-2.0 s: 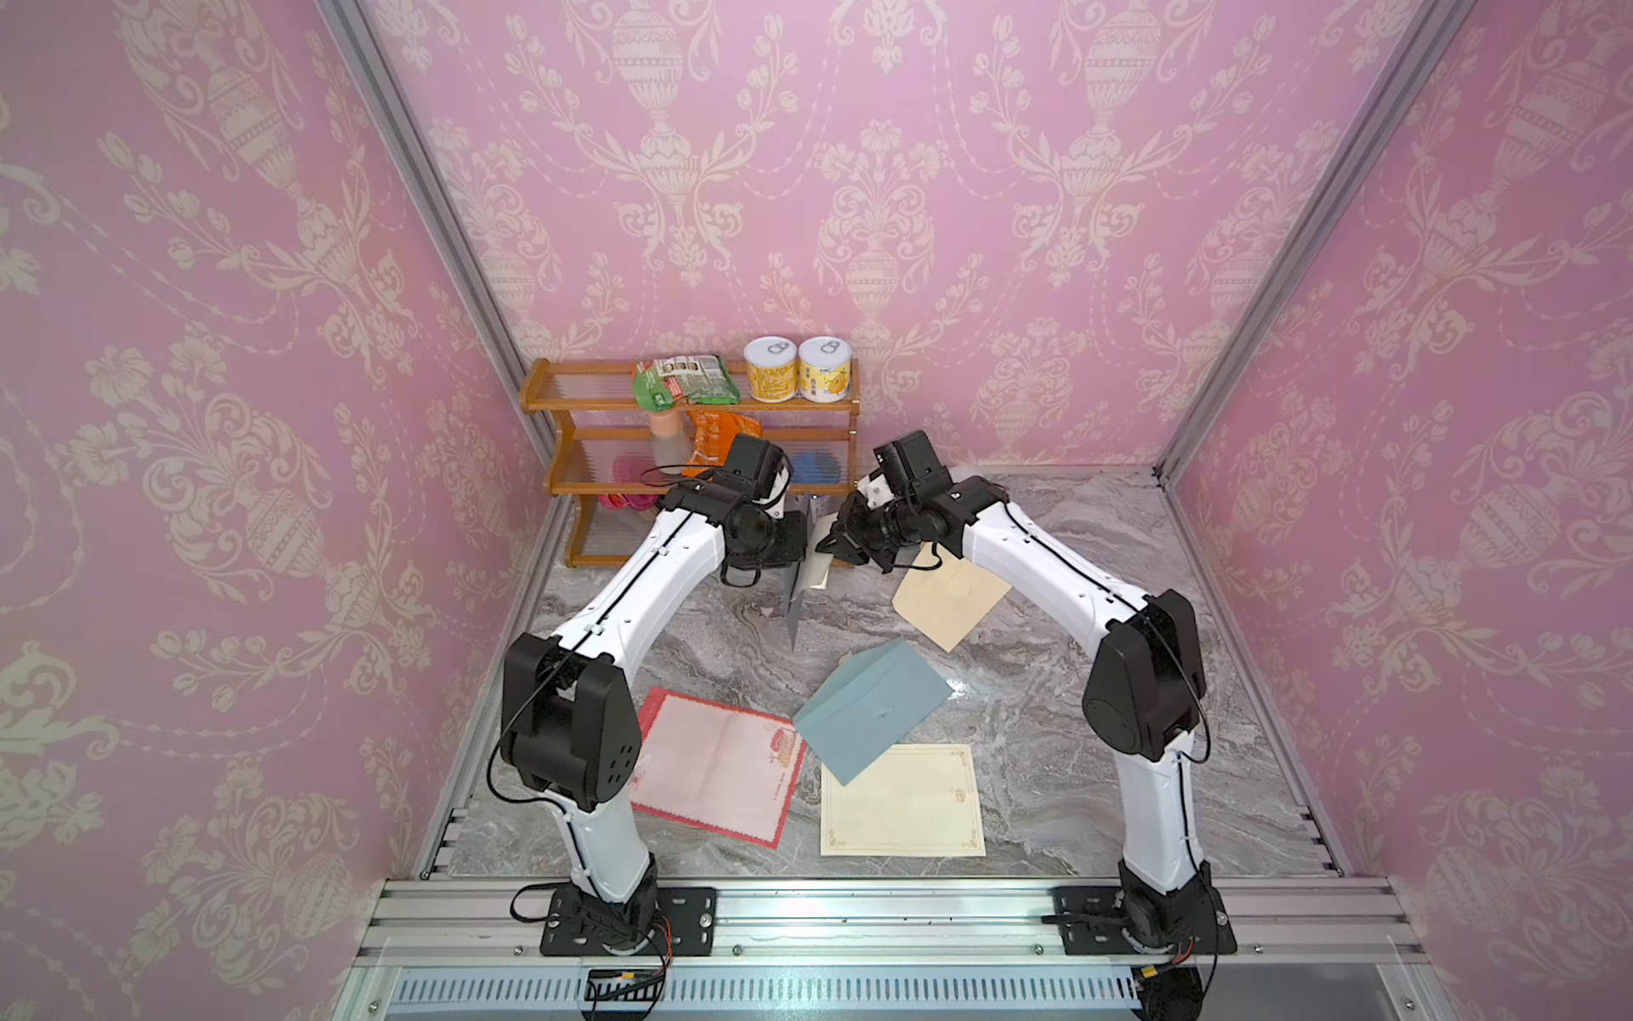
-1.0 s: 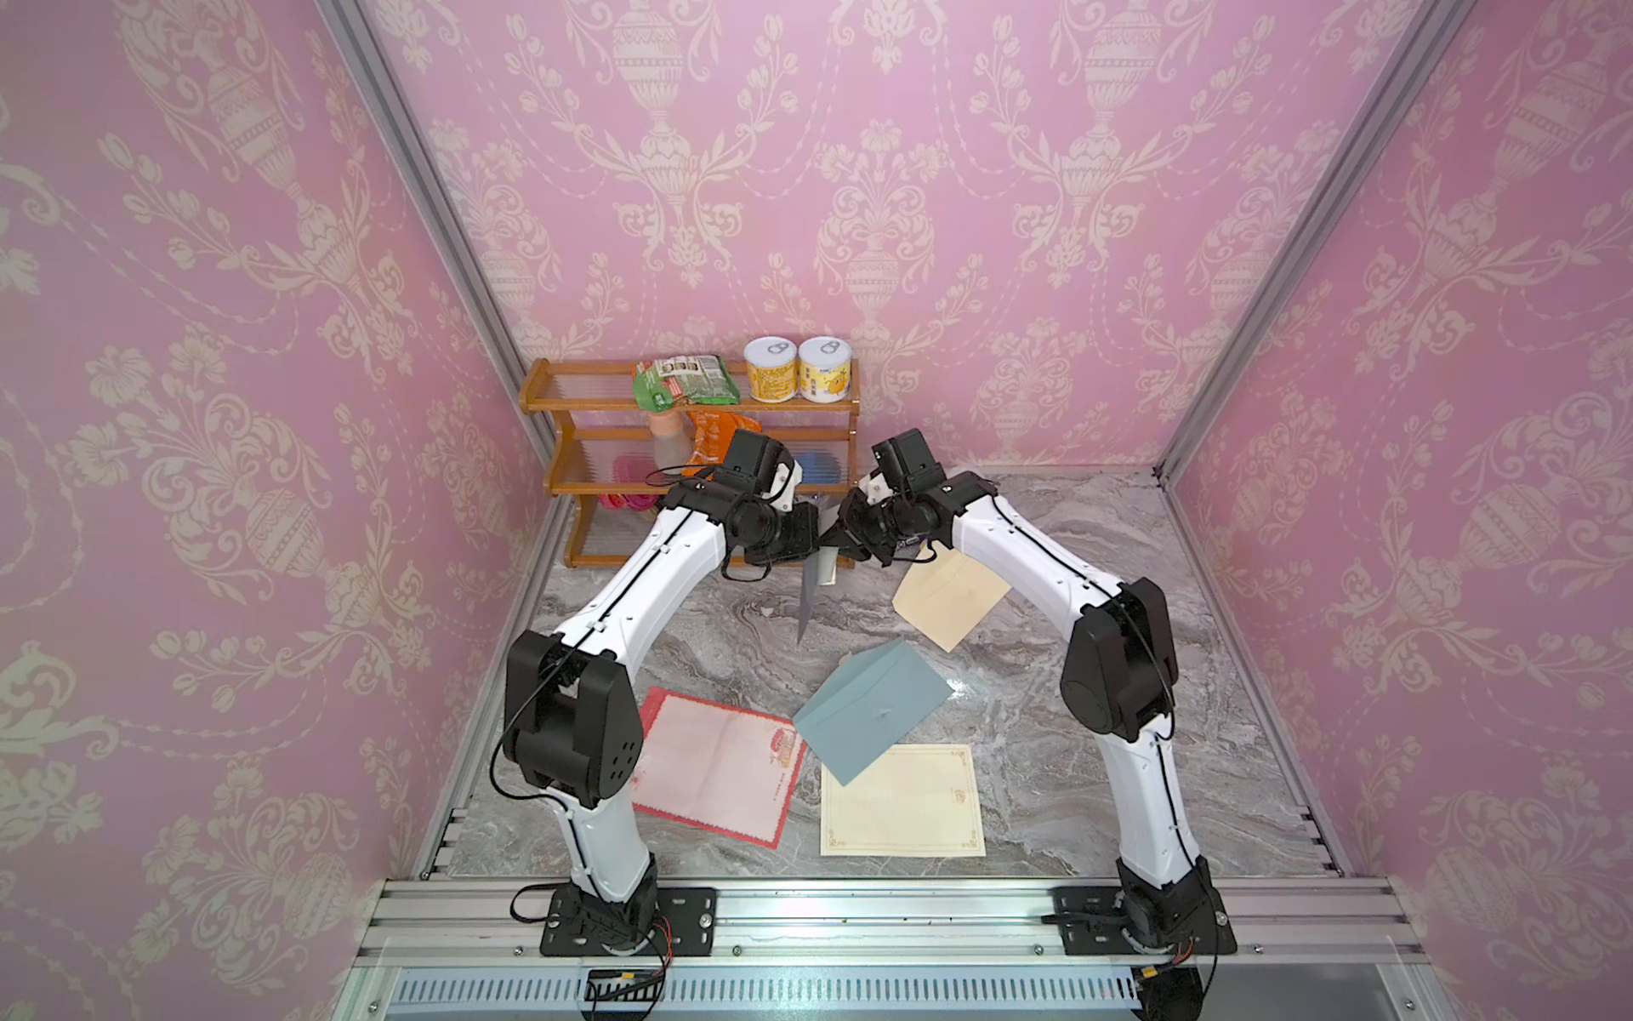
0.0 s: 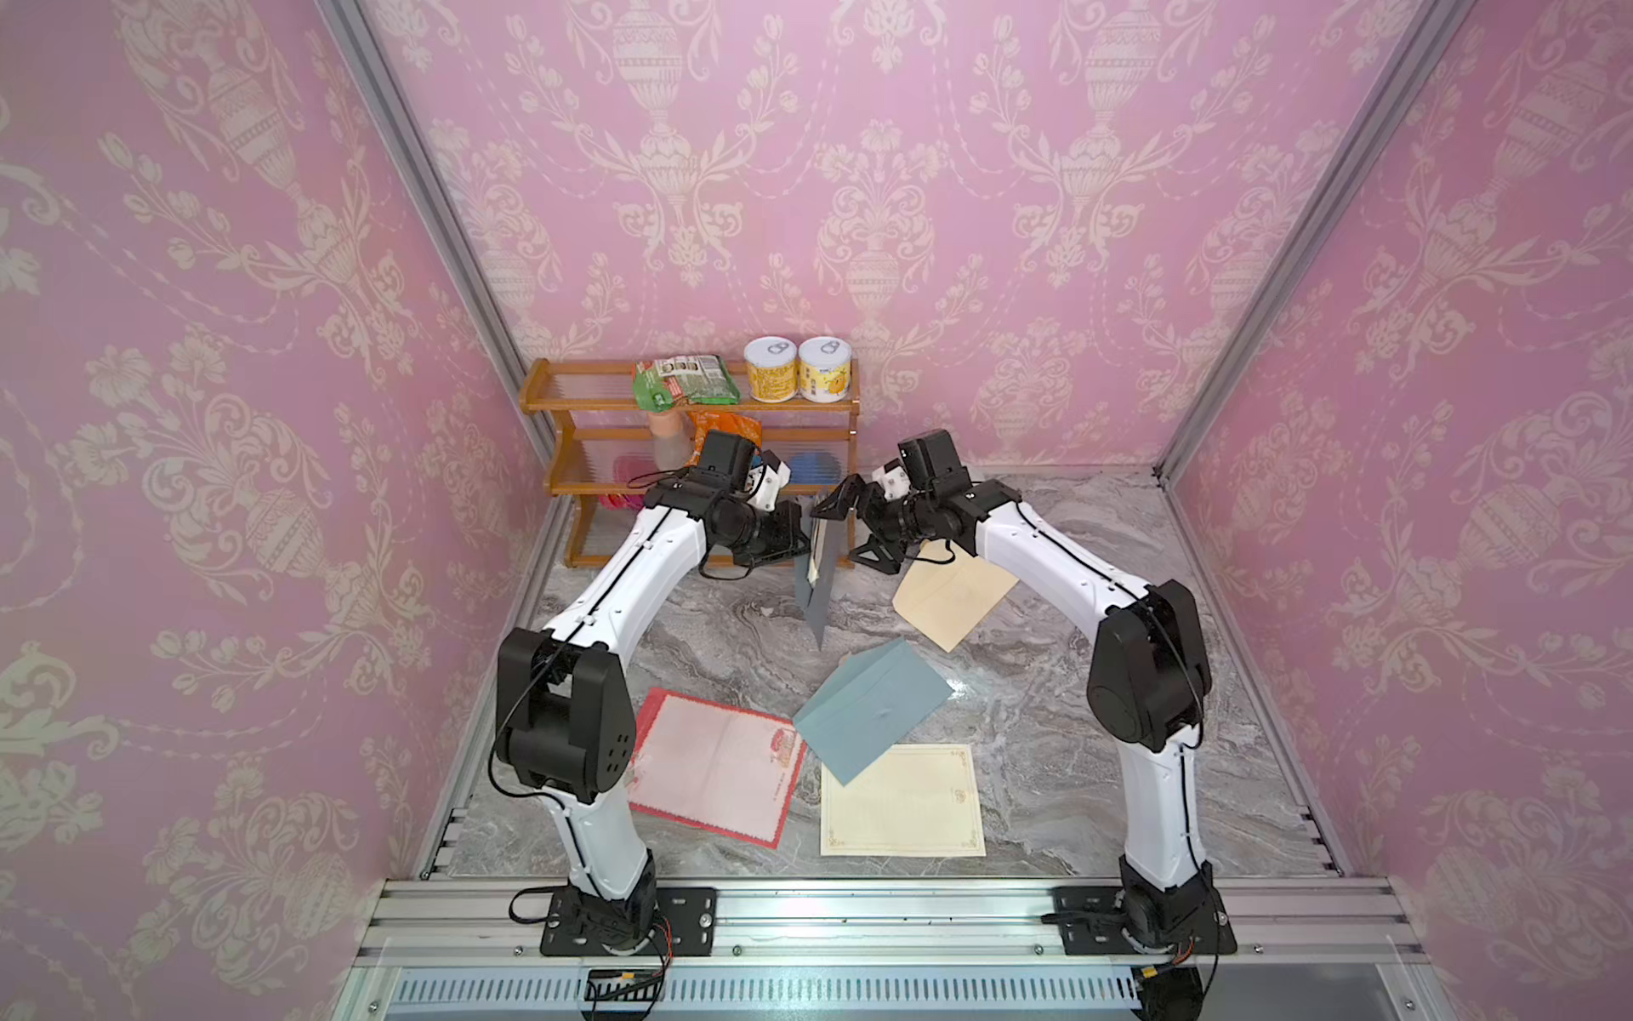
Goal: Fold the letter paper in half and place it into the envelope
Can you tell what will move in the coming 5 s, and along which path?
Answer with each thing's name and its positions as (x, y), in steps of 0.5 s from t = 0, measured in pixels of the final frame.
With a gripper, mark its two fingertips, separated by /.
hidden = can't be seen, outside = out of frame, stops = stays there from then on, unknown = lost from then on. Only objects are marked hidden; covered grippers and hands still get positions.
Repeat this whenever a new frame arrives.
dark gray envelope: (819, 572) (816, 569) (818, 566) (817, 566) (812, 571) (807, 576) (768, 605) (760, 621) (762, 631) stops
folded white letter: (816, 554) (819, 562) (819, 562) (816, 563) (808, 567) (800, 571) hidden hidden hidden (758, 638) (760, 643)
robot's left gripper: (810, 548)/(810, 548) (816, 541)/(816, 541) (822, 533)/(822, 533) (805, 570)/(805, 570) (799, 567)/(800, 567) (786, 558)/(787, 557) (773, 603)/(773, 603) (757, 594)/(758, 594) (743, 623)/(744, 623) (735, 635)/(735, 635) (723, 656)/(750, 639)
robot's right gripper: (813, 512)/(849, 553) (821, 529)/(855, 571) (822, 534)/(856, 576) (846, 523)/(880, 565) (850, 524)/(885, 565) (849, 525)/(884, 567) (833, 542)/(871, 582) (815, 556)/(856, 592) (806, 569)/(848, 604) (791, 589)/(819, 610) (793, 616)/(793, 616)

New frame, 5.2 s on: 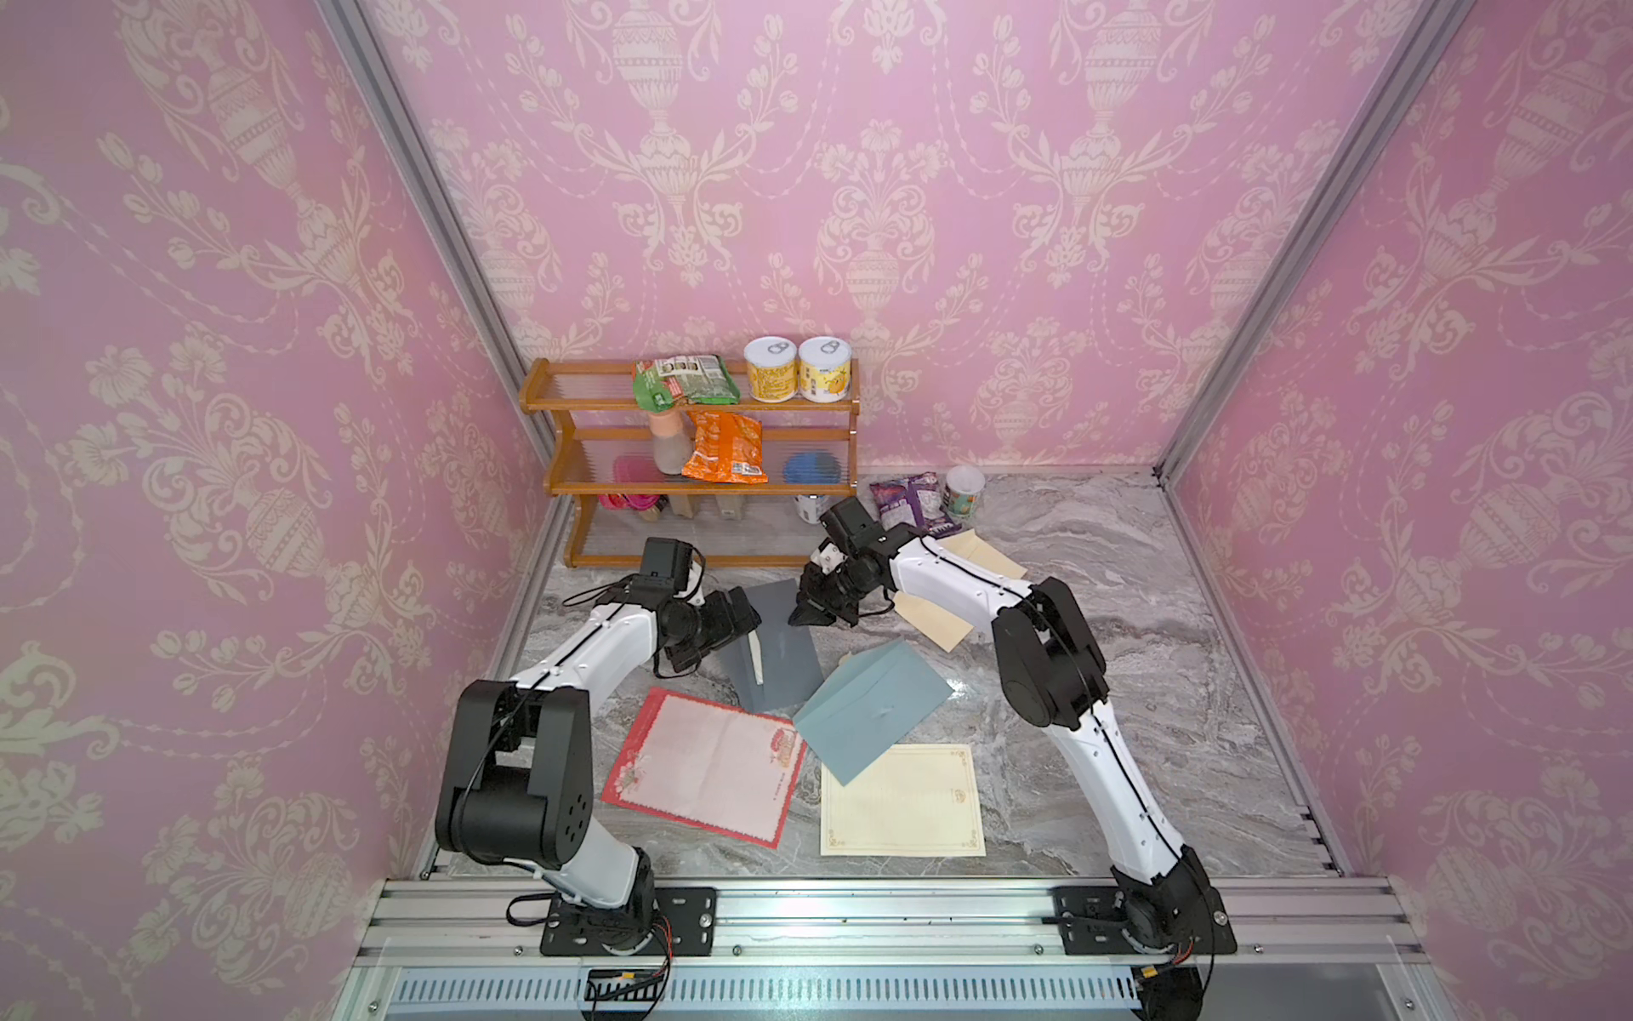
dark gray envelope: (766, 643) (766, 643) (766, 643) (773, 643) (781, 643) (785, 642) (790, 641) (794, 641) stops
robot's left gripper: (709, 649)/(759, 620) (662, 658)/(707, 632) (686, 667)/(686, 667) (723, 655)/(723, 655) (750, 637)/(751, 636) (771, 634)/(772, 634) (783, 636)/(783, 636) (784, 635)/(784, 635) (785, 634)/(785, 634) (785, 634)/(786, 634) (812, 631)/(812, 631)
robot's right gripper: (790, 621)/(791, 621) (794, 628)/(795, 628) (801, 631)/(802, 631) (803, 633)/(803, 633) (798, 631)/(799, 631) (795, 632)/(795, 632) (814, 631)/(815, 631) (792, 623)/(792, 623) (799, 635)/(800, 635) (823, 632)/(823, 633) (825, 632)/(825, 632)

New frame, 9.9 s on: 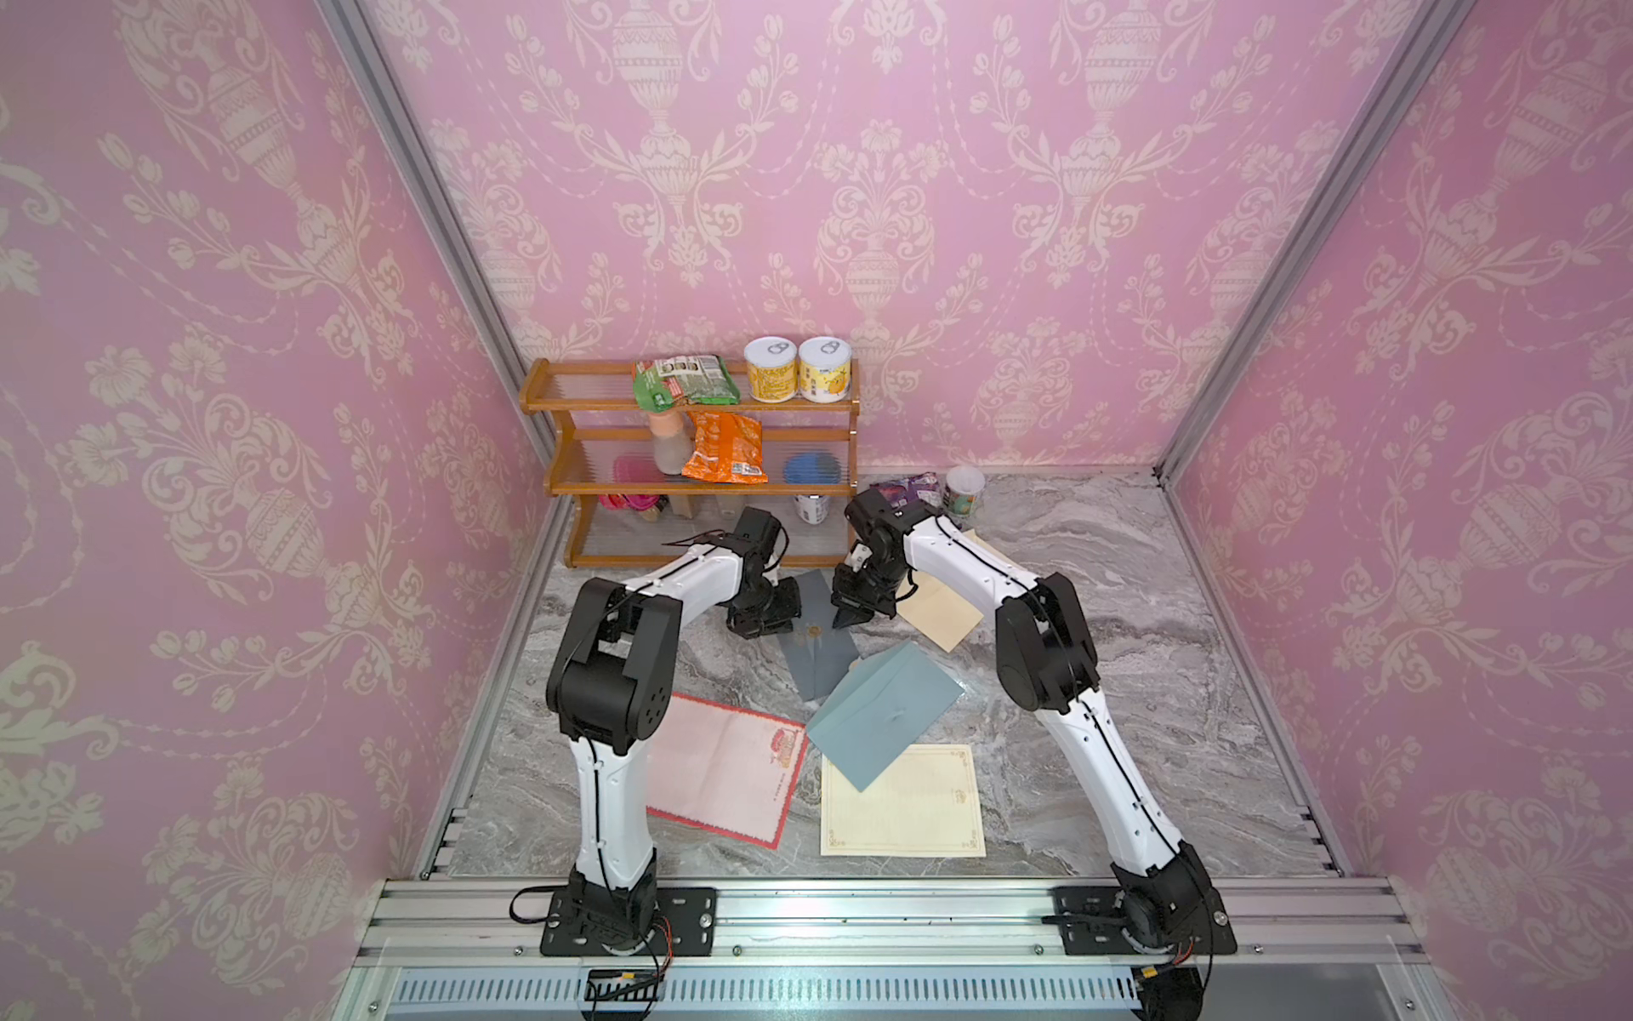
dark gray envelope: (814, 633) (822, 633) (821, 635) (820, 637) (771, 638) (741, 643) (725, 646) (725, 644) (725, 642) (728, 636) (735, 628)
robot's left gripper: (791, 628)/(791, 628) (787, 598)/(820, 596) (812, 602)/(848, 606) (787, 606)/(830, 615) (720, 614)/(771, 613) (664, 628)/(715, 619) (686, 633)/(740, 639) (704, 631)/(753, 639) (701, 633)/(748, 616) (713, 622)/(750, 591) (711, 610)/(735, 597)
robot's right gripper: (836, 625)/(837, 626) (856, 588)/(902, 613) (873, 586)/(922, 614) (893, 573)/(939, 605) (892, 571)/(939, 603) (891, 560)/(938, 592) (890, 560)/(936, 592) (890, 561)/(936, 593) (890, 558)/(936, 591) (870, 569)/(917, 598) (802, 596)/(802, 596)

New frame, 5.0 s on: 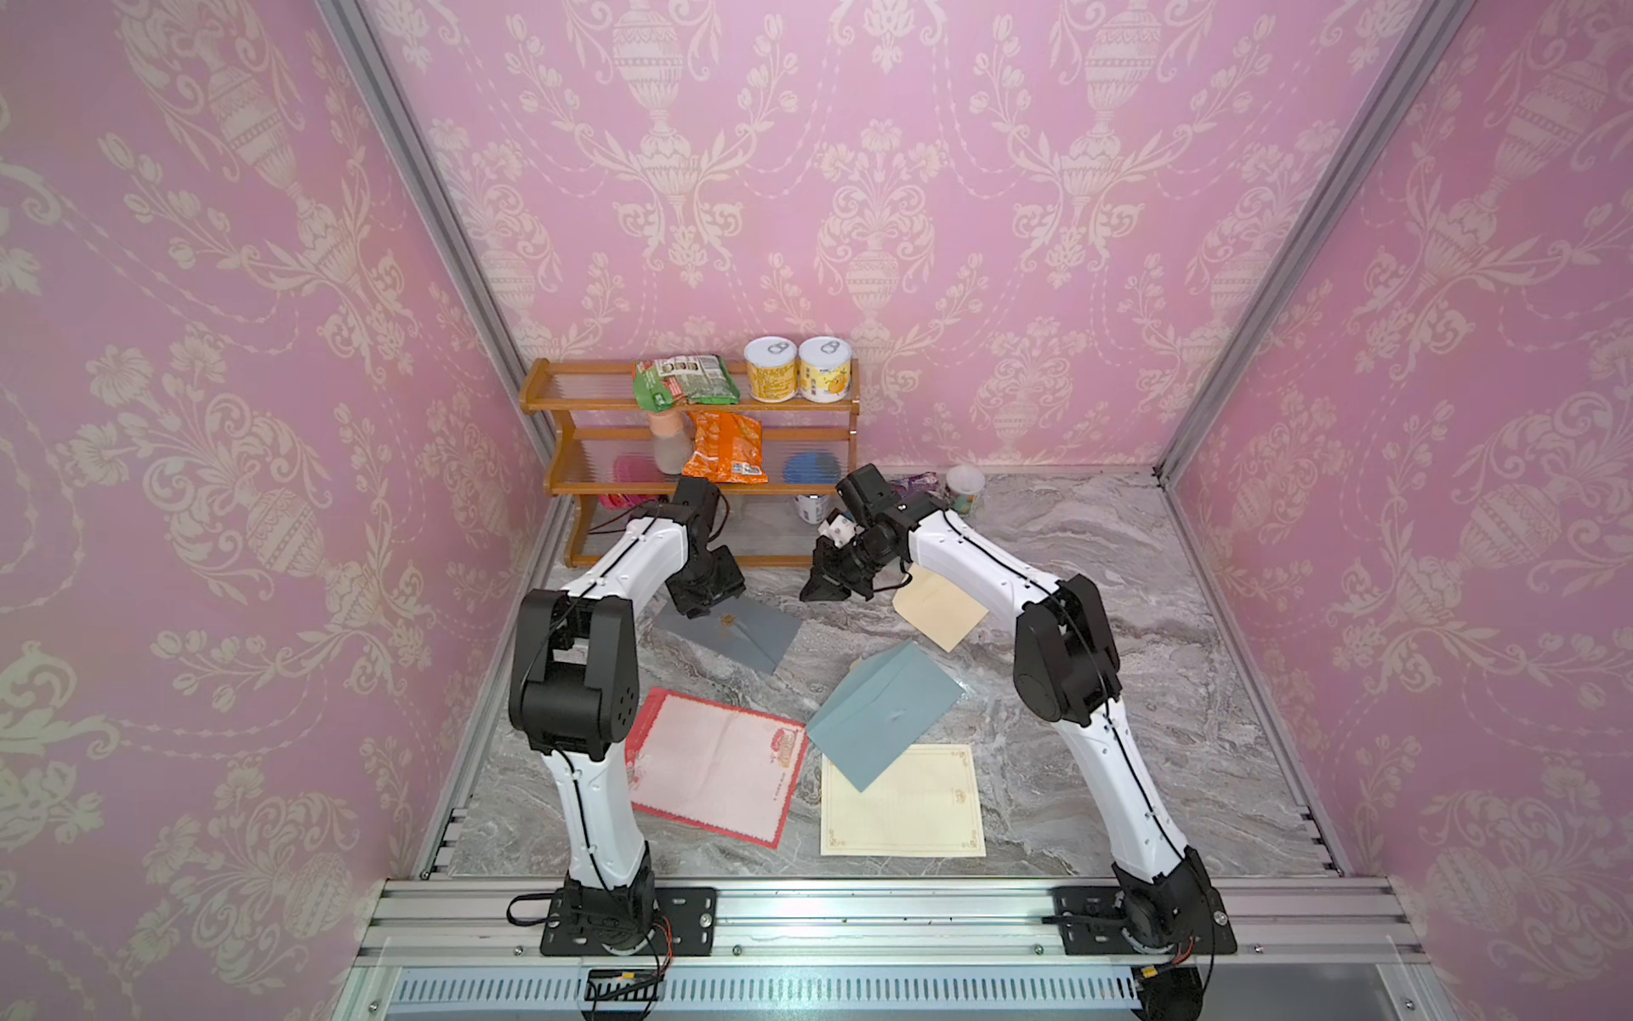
robot's left gripper: (711, 610)/(735, 597) (730, 621)/(730, 621) (734, 625)/(734, 625) (730, 614)/(730, 614) (734, 607)/(734, 607) (741, 610)/(741, 609) (728, 620)/(728, 620) (712, 605)/(741, 594) (763, 643)/(823, 645) (809, 663)/(864, 674) (836, 665)/(868, 672)
robot's right gripper: (802, 596)/(802, 596) (778, 617)/(779, 617) (779, 630)/(779, 630) (790, 632)/(791, 632) (791, 632)/(792, 632) (795, 629)/(796, 629) (797, 624)/(797, 625) (792, 591)/(793, 592) (840, 563)/(888, 592) (902, 607)/(951, 641) (933, 603)/(980, 642)

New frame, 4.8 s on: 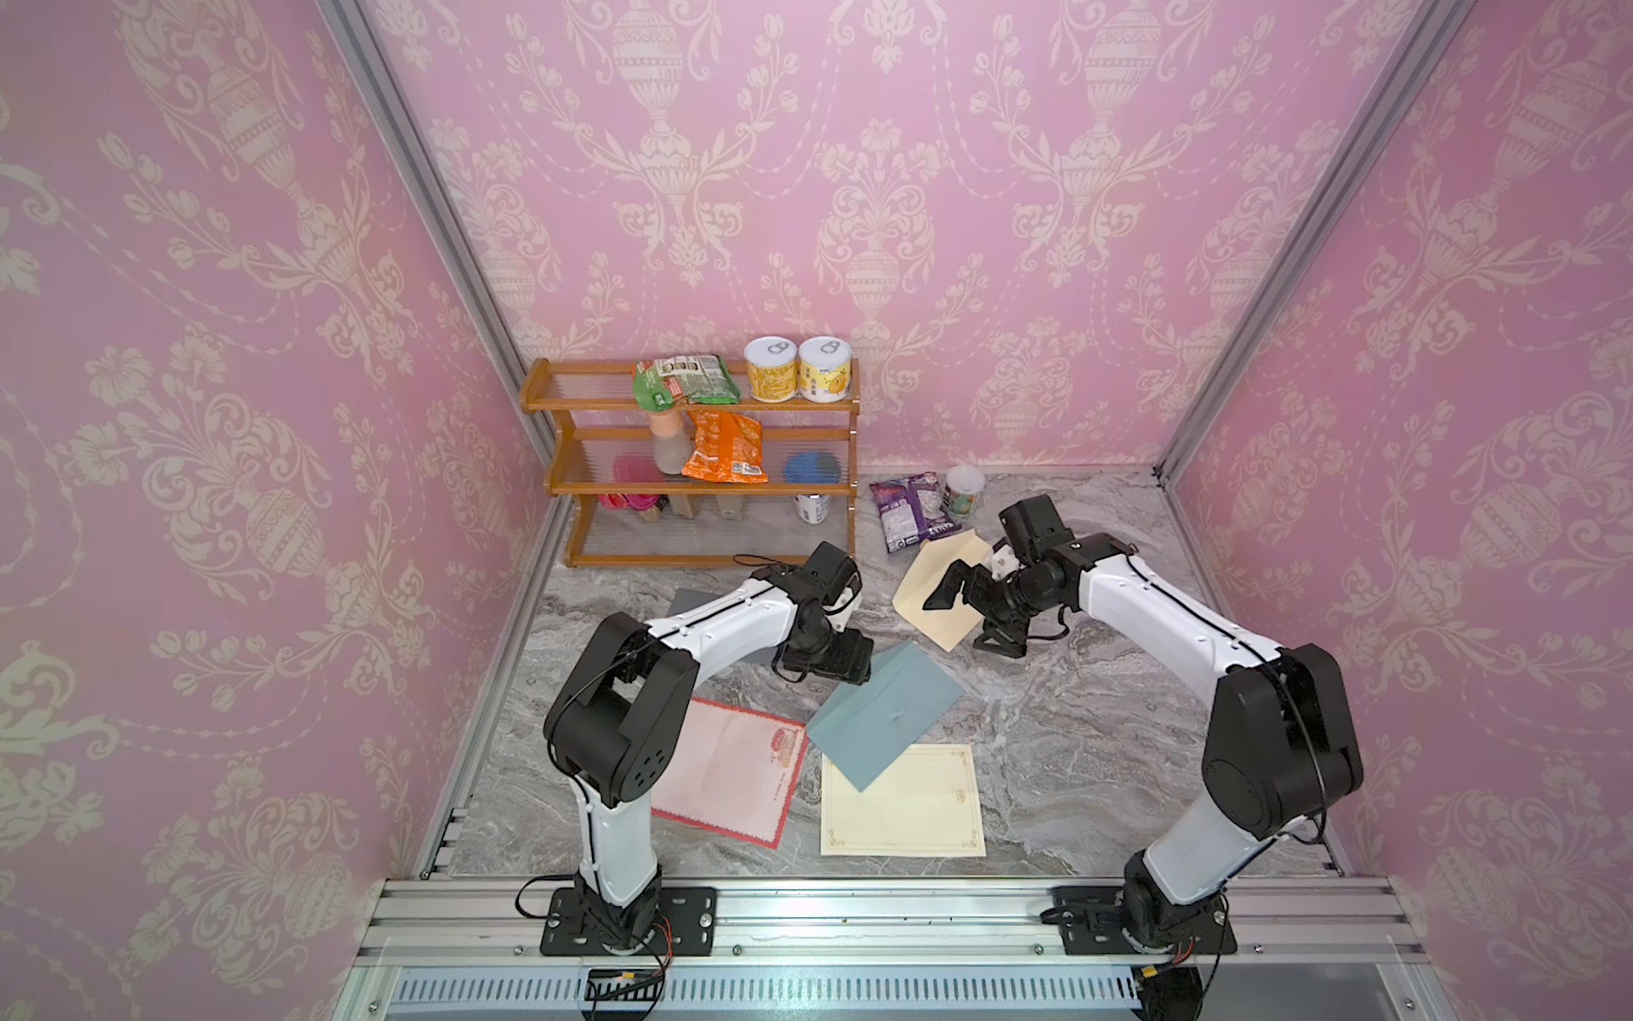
light blue envelope: (883, 712) (880, 699) (847, 668) (825, 650) (809, 636) stops
cream bordered letter paper: (901, 801) (901, 801) (901, 801) (901, 801) (902, 800) (910, 791) (917, 783) (929, 732) (934, 696) stops
robot's left gripper: (824, 670)/(868, 678) (856, 659)/(858, 659) (823, 635)/(824, 635) (778, 599)/(789, 599) (736, 602)/(795, 602) (719, 617)/(782, 614) (720, 626)/(783, 622) (768, 641)/(831, 640) (800, 674)/(861, 665) (833, 691)/(892, 679) (845, 707)/(904, 695)
robot's right gripper: (925, 606)/(973, 643) (940, 598)/(986, 638) (935, 603)/(981, 641) (918, 646)/(974, 673) (897, 731)/(965, 736) (888, 761)/(955, 763) (901, 745)/(967, 752) (924, 693)/(987, 699) (932, 652)/(994, 656) (984, 681)/(985, 681) (984, 683)/(985, 683)

